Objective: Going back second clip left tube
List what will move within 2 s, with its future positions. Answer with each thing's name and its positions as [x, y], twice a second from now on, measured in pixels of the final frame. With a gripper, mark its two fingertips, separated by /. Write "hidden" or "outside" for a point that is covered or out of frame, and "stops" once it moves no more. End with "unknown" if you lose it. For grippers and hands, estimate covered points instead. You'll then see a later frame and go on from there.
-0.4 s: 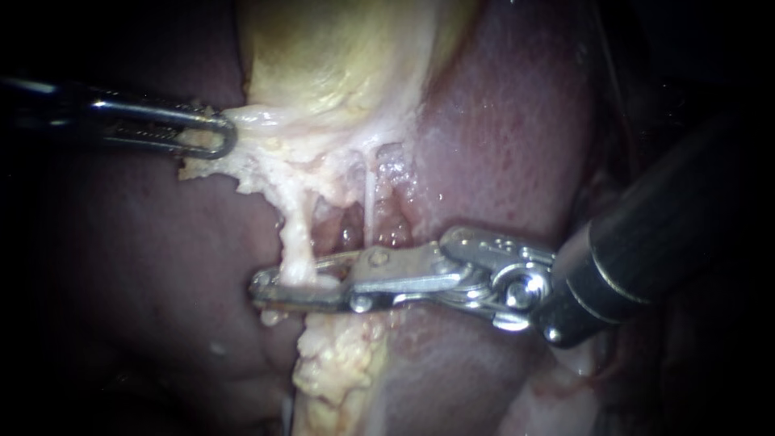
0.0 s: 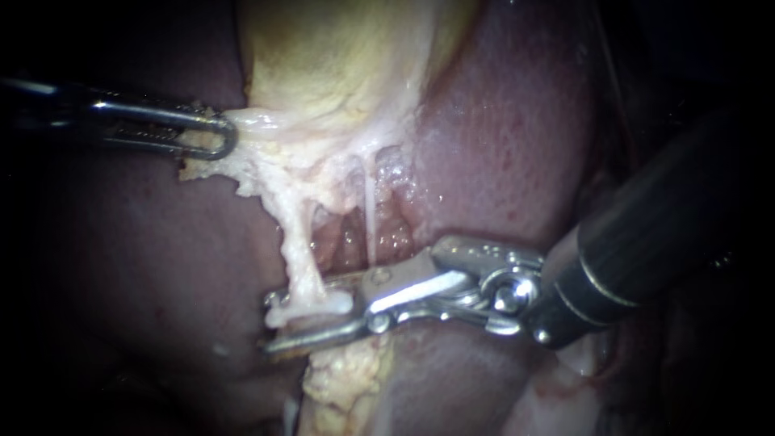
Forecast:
white plastic surgical clip: [310, 309] [311, 275] [314, 275] [322, 286] [322, 285]
right gripper: [268, 299]/[265, 349] [275, 258]/[268, 319] [294, 243]/[286, 302] [366, 252]/[362, 323] [435, 222]/[436, 299]

